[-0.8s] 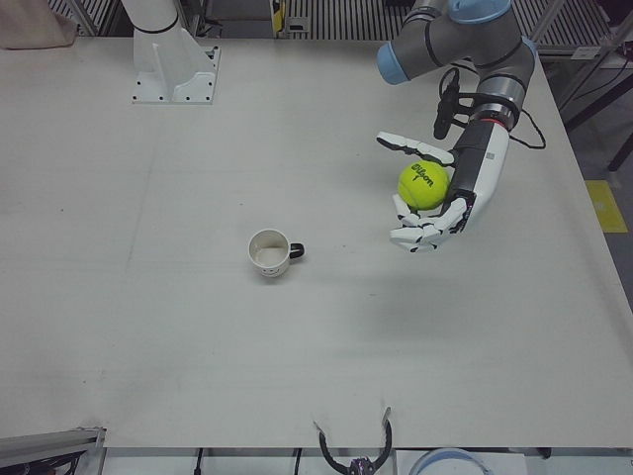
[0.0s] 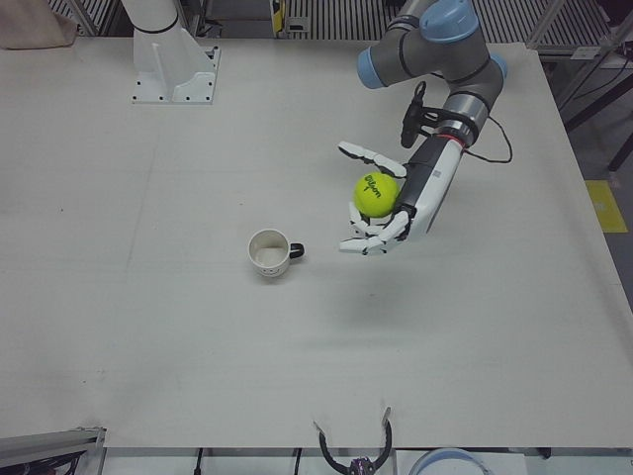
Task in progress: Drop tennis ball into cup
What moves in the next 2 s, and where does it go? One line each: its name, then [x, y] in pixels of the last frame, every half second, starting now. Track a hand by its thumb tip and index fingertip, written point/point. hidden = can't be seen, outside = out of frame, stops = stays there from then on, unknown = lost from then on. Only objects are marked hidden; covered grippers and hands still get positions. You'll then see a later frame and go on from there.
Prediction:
yellow tennis ball: [377, 195] [327, 208] [277, 222] [272, 240] [270, 258]
five-fingered robot hand: [340, 146]/[351, 204] [297, 166]/[305, 215] [254, 185]/[260, 227] [250, 188]/[248, 256] [249, 189]/[239, 284]

